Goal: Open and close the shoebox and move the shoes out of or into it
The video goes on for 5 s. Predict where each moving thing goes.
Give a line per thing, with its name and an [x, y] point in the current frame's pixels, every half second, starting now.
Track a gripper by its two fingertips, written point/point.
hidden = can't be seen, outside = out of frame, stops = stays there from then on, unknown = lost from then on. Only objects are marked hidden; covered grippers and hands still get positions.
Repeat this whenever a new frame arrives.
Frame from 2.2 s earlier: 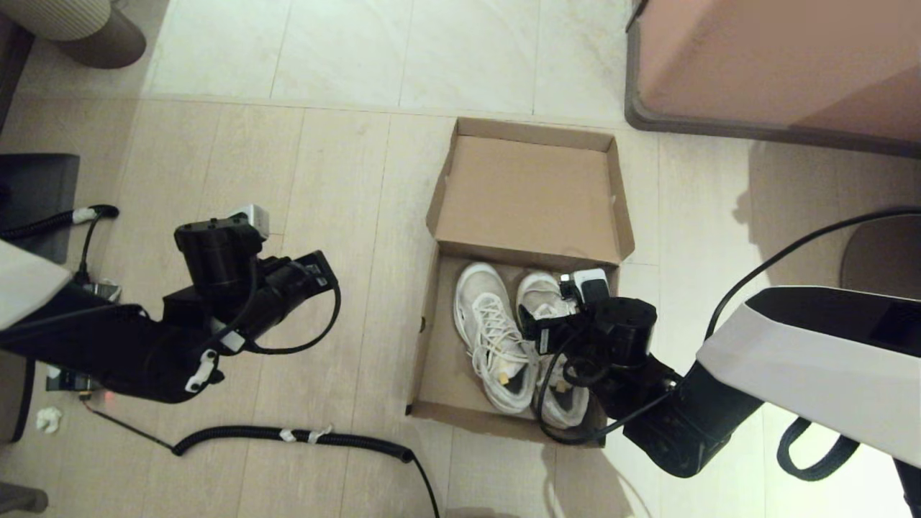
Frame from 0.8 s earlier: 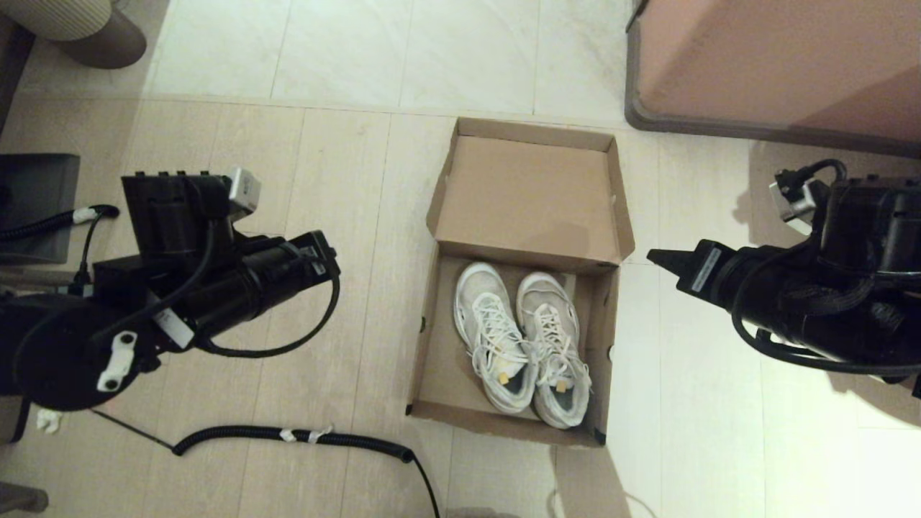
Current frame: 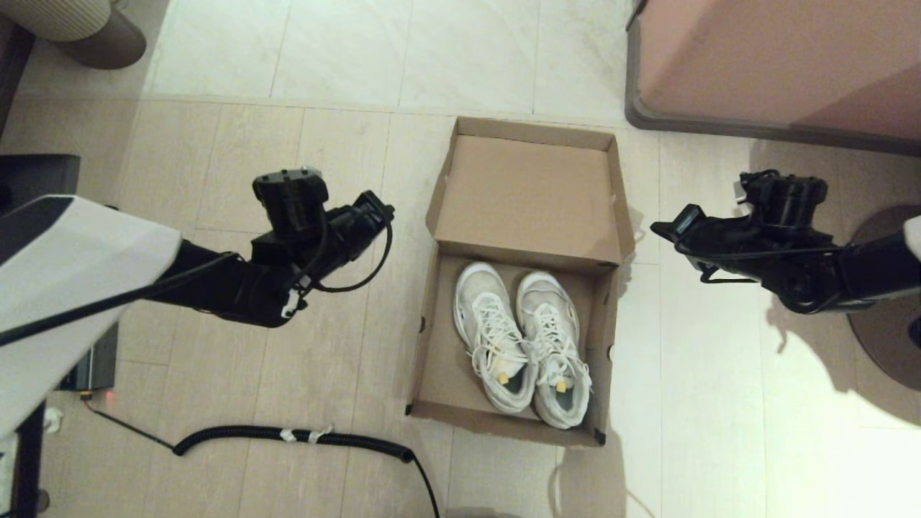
brown cardboard shoebox: [521, 281] [521, 281] [521, 281] [521, 277] [521, 272] [522, 248] [523, 227] [526, 229] [530, 230] [532, 233] [532, 240]
robot's left gripper: [389, 214]/[390, 213] [398, 292]/[399, 291] [427, 324]/[428, 323] [427, 340]/[429, 339] [427, 341]/[429, 341] [430, 344]/[431, 344] [434, 347]/[436, 346] [439, 349]/[440, 348] [442, 348]/[443, 347] [441, 339]/[443, 338] [442, 277]/[443, 276]
robot's right gripper: [652, 224]/[653, 225] [635, 219]/[635, 220] [619, 228]/[618, 229] [611, 221]/[611, 222] [610, 209]/[609, 211] [609, 201]/[608, 203] [607, 202]/[605, 203] [604, 202]/[603, 203] [613, 177]/[612, 178] [631, 135]/[629, 138] [646, 110]/[645, 113]

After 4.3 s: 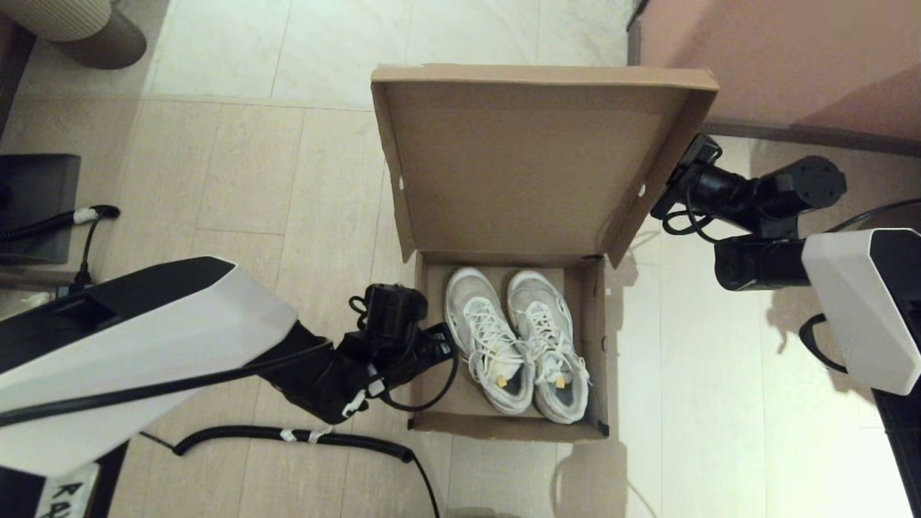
brown cardboard shoebox: [532, 230] [532, 238] [532, 246] [532, 257] [527, 284] [523, 312] [519, 332] [515, 341] [510, 350] stops
white sneaker: [488, 340] [488, 340] [488, 340] [487, 346] [482, 378] [477, 411] [473, 430] stops
white sneaker: [548, 347] [548, 347] [548, 347] [547, 353] [543, 386] [538, 418] [536, 437] stops
robot's left gripper: [441, 344]/[442, 344] [442, 298]/[444, 298] [452, 258]/[454, 257] [404, 22]/[407, 18] [415, 122]/[417, 120] [413, 165]/[414, 164] [392, 134]/[393, 132] [370, 143]/[372, 142] [384, 239]/[386, 238] [401, 259]/[403, 259] [404, 258]/[405, 257]
robot's right gripper: [625, 148]/[623, 151] [643, 113]/[642, 116] [645, 107]/[643, 110] [630, 129]/[628, 132] [640, 143]/[639, 146] [667, 145]/[666, 148] [647, 157]/[646, 160] [671, 165]/[670, 168] [661, 227]/[661, 229] [653, 217]/[653, 218] [620, 268]/[621, 269]

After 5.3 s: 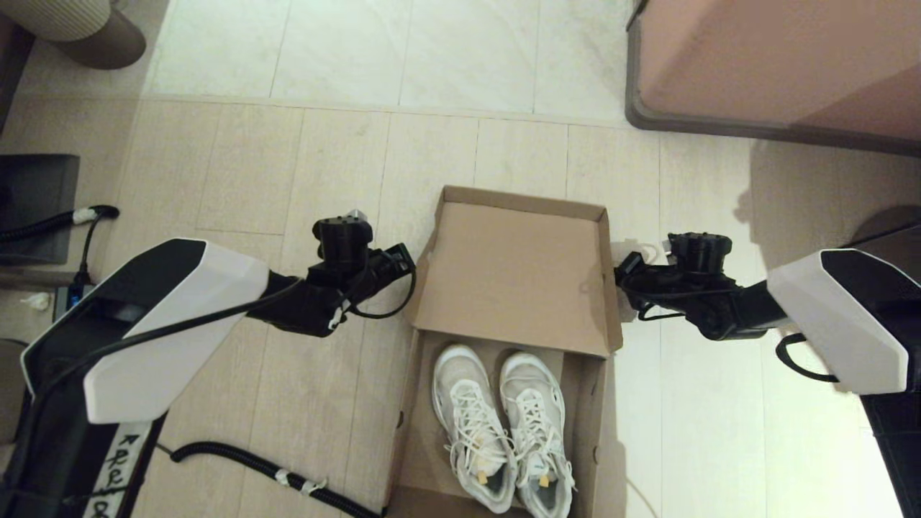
brown cardboard shoebox: [508, 355] [509, 346] [512, 333] [516, 321] [518, 317] [523, 317] [530, 326] [530, 346] [530, 372] [525, 398] [504, 426]
robot's left gripper: [406, 262]/[407, 261] [409, 264]/[411, 263] [407, 246]/[408, 245] [390, 186]/[391, 185] [352, 147]/[354, 146] [379, 158]/[379, 156] [433, 174]/[433, 172] [461, 182]/[461, 180] [508, 169]/[507, 167] [545, 211]/[545, 208] [562, 248]/[562, 245]
robot's right gripper: [600, 268]/[600, 269] [589, 254]/[589, 256] [602, 229]/[601, 230] [605, 218]/[604, 220] [611, 201]/[610, 203] [618, 205]/[618, 207] [630, 222]/[629, 224] [637, 253]/[637, 256] [660, 283]/[659, 286] [689, 285]/[687, 288] [702, 241]/[700, 243]

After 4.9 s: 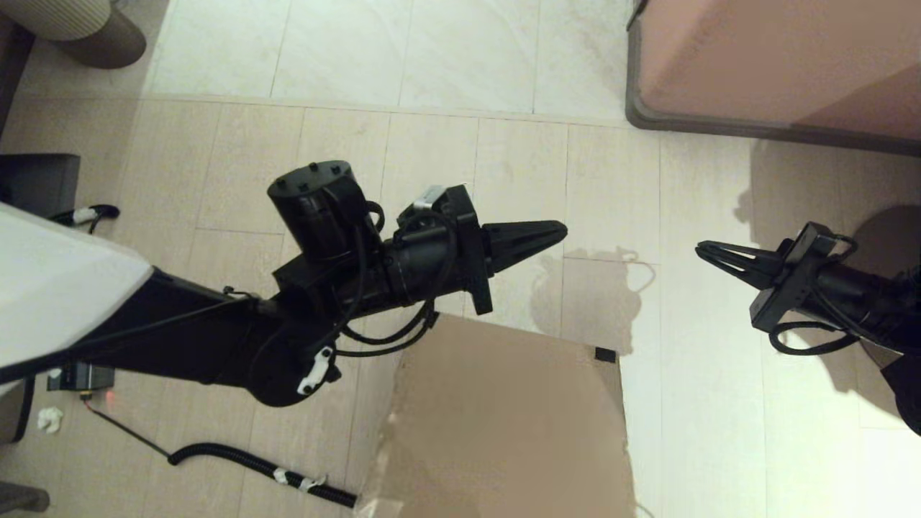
brown cardboard shoebox: [504, 426] [504, 425] [504, 424] [504, 423] [504, 420] [505, 403] [508, 384] [509, 377] stops
robot's left gripper: [563, 246]/[564, 244] [489, 208]/[490, 205] [403, 348]/[405, 348] [397, 369]/[399, 369] [407, 371]/[409, 371] [416, 336]/[417, 336] [414, 296]/[416, 295] [378, 327]/[380, 327] [391, 344]/[392, 344] [401, 334]/[403, 334] [412, 293]/[414, 293]
robot's right gripper: [703, 243]/[701, 246] [665, 245]/[664, 247] [651, 337]/[652, 337] [616, 364]/[618, 364] [606, 378]/[607, 379] [594, 330]/[596, 331] [609, 292]/[610, 293] [636, 298]/[637, 299] [620, 317]/[622, 318] [600, 316]/[601, 317] [595, 277]/[596, 278]

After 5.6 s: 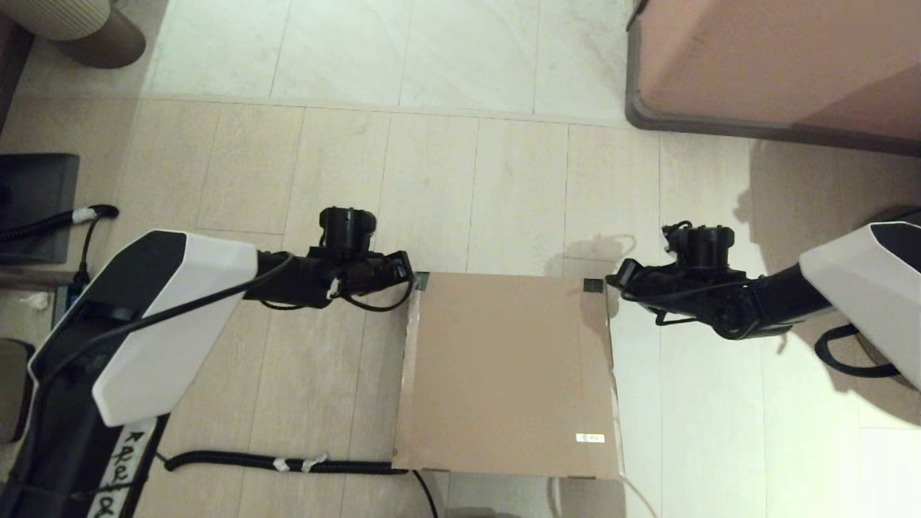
brown cardboard shoebox: [508, 376] [508, 376] [507, 376] [507, 376] [507, 376] [507, 375] [508, 370] [508, 359] [508, 332] [508, 321] [507, 321]
robot's left gripper: [407, 276]/[408, 276] [411, 280]/[413, 280] [422, 258]/[423, 258] [399, 251]/[401, 250] [379, 320]/[381, 319] [399, 328]/[400, 328] [410, 306]/[411, 306] [415, 285]/[417, 284] [419, 257]/[421, 256] [387, 241]/[388, 241] [264, 169]/[266, 168]
robot's right gripper: [605, 277]/[606, 278] [604, 291]/[605, 291] [593, 277]/[594, 278] [601, 270]/[602, 271] [617, 317]/[618, 318] [603, 325]/[604, 326] [597, 318]/[599, 318] [594, 293]/[595, 294] [591, 267]/[592, 268] [625, 253]/[626, 254] [735, 217]/[737, 218]

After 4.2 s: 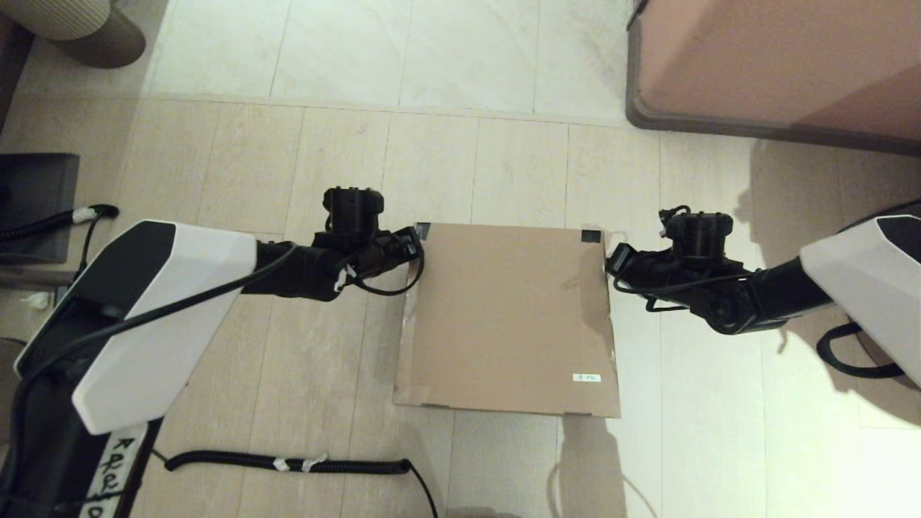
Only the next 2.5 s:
robot's left gripper: [415, 250]/[416, 249] [358, 222]/[360, 221] [153, 159]/[156, 158] [88, 499]/[92, 499] outside outside
robot's right gripper: [597, 259]/[598, 259] [652, 241]/[653, 242] [833, 210]/[836, 211] outside outside outside

